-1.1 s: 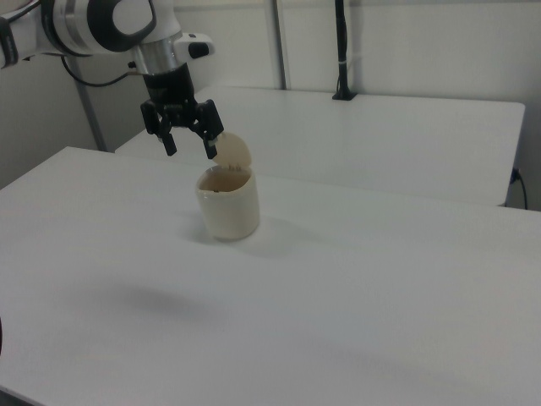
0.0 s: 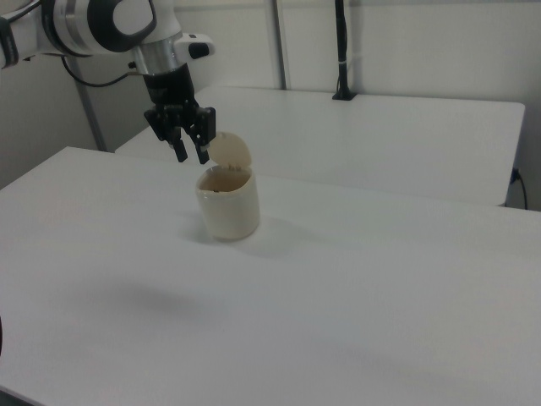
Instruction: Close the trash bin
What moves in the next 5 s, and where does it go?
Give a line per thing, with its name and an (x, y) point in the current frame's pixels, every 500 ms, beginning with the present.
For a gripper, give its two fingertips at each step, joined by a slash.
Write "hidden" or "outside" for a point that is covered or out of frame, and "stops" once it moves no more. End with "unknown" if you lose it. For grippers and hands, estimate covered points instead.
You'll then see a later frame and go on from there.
cream trash bin lid: (227, 151) (227, 151) (227, 151) (227, 151) (227, 151) (227, 151) (227, 151) (227, 151) (227, 151) (226, 162) (224, 175)
gripper: (206, 162)/(184, 160) (196, 164)/(196, 164) (200, 162)/(200, 162) (214, 144)/(213, 144) (213, 119)/(213, 119) (206, 104)/(205, 104) (217, 112)/(217, 112) (225, 113)/(225, 113) (225, 129)/(225, 129) (228, 159)/(228, 159) (226, 179)/(225, 179)

